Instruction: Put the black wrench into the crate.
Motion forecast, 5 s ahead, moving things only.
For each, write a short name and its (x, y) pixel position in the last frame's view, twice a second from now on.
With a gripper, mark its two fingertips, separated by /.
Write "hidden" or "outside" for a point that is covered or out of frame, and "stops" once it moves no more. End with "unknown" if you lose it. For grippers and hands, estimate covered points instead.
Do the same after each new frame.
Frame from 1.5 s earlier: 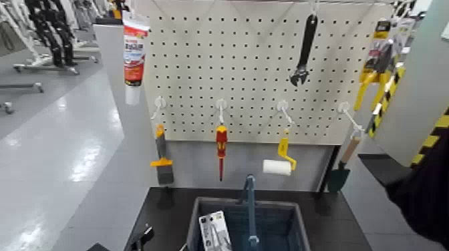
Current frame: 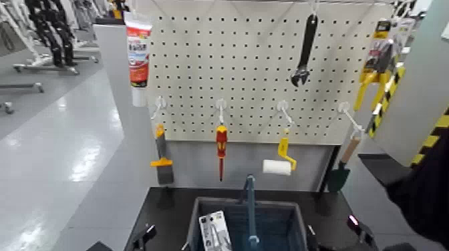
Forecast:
black adjustable wrench: (304, 51) (304, 51) (304, 51) (304, 51) (304, 51) (304, 51) (304, 51) (302, 51) (303, 48) (301, 60) (299, 76)
robot's left gripper: (156, 231)/(189, 248) (157, 229)/(190, 246) (158, 228)/(191, 245) (160, 227)/(193, 244) (162, 226)/(195, 243) stops
robot's right gripper: (310, 234)/(350, 223) (308, 197)/(347, 186) (307, 168)/(344, 157) (303, 135)/(338, 123) (298, 102)/(331, 89) (292, 75)/(320, 60) (289, 61)/(303, 53) (291, 56)/(292, 55) (291, 54)/(292, 53) (299, 24)/(300, 24) (291, 65)/(292, 64)

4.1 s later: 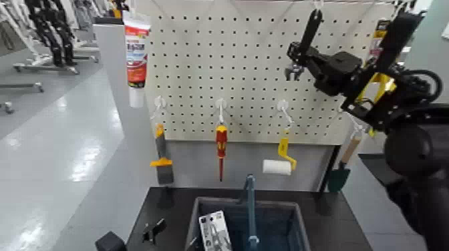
black adjustable wrench: (303, 47) (301, 63) (299, 79) (293, 148) (286, 193) hidden hidden hidden hidden hidden hidden
robot's right gripper: (292, 50)/(293, 50) (300, 22)/(301, 22) (288, 80)/(289, 79) (284, 152)/(285, 152) (277, 197)/(278, 197) (272, 216)/(273, 216) (266, 220)/(282, 214) (268, 223)/(295, 211) (280, 221)/(314, 207) (299, 241)/(341, 232) outside

